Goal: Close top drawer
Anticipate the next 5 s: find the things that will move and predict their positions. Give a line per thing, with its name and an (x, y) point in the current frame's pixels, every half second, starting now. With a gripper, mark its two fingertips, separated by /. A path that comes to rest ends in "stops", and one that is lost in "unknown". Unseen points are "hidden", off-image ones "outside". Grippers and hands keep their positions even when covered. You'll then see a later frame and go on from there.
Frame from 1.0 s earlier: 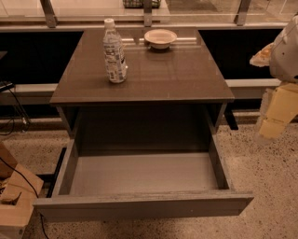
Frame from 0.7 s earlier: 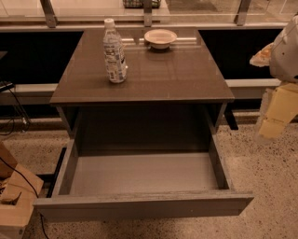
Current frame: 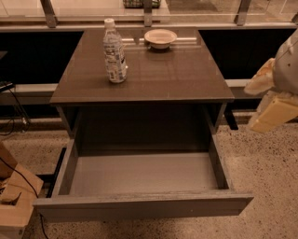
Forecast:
gray top drawer: (144, 162) (144, 162) (144, 162) (144, 162) (144, 162) (144, 162) (144, 156) (144, 151) (144, 151) (144, 146) (144, 140)
robot gripper with yellow fingers: (245, 90)/(250, 127) (235, 146)/(238, 152) (217, 185)/(220, 191) (212, 188)/(215, 193) (203, 195)/(206, 200) (197, 206)/(199, 211) (195, 206)/(198, 211) (193, 200)/(195, 205) (191, 195)/(193, 200) (183, 180)/(185, 184) (182, 173)/(184, 177)

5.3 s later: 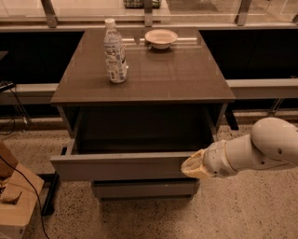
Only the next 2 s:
gray top drawer: (144, 136) (144, 133) (144, 129) (144, 126) (144, 125)
robot gripper with yellow fingers: (182, 168)/(183, 172) (179, 162)/(180, 167) (176, 157)/(177, 161) (173, 153)/(175, 158) (173, 153)/(175, 157)

